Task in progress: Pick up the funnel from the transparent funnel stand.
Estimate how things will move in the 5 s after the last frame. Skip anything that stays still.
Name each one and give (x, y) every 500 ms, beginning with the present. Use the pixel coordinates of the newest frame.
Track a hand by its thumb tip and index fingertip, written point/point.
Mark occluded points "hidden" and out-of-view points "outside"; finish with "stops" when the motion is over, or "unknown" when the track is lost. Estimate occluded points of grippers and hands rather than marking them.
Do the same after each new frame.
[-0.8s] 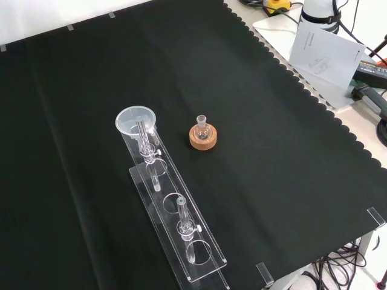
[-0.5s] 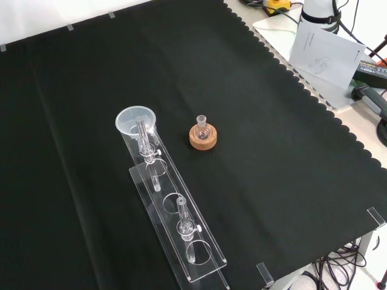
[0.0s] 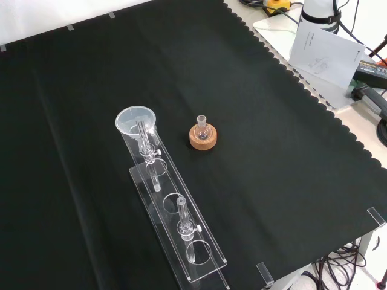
white five-fingered robot hand: outside outside outside (145, 34)/(91, 21) (151, 48)/(94, 39) (160, 69)/(99, 63) (166, 88)/(103, 83) (166, 105)/(103, 105) (170, 114)/(107, 116) (169, 121)/(106, 124) (167, 123)/(106, 127)

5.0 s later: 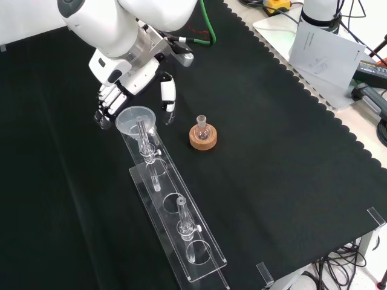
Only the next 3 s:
translucent plastic funnel: (137, 123) (137, 123) (137, 123) (137, 123) (138, 123) (144, 116) (147, 96)
glass tube with stopcock: (148, 154) (148, 154) (148, 154) (148, 154) (150, 153) (157, 149) (158, 148)
white five-fingered robot hand: (167, 123)/(106, 127) (167, 128)/(106, 133) (168, 128)/(106, 133) (164, 128)/(107, 133) (162, 128)/(110, 133) (163, 125)/(117, 128) (166, 108)/(118, 107)

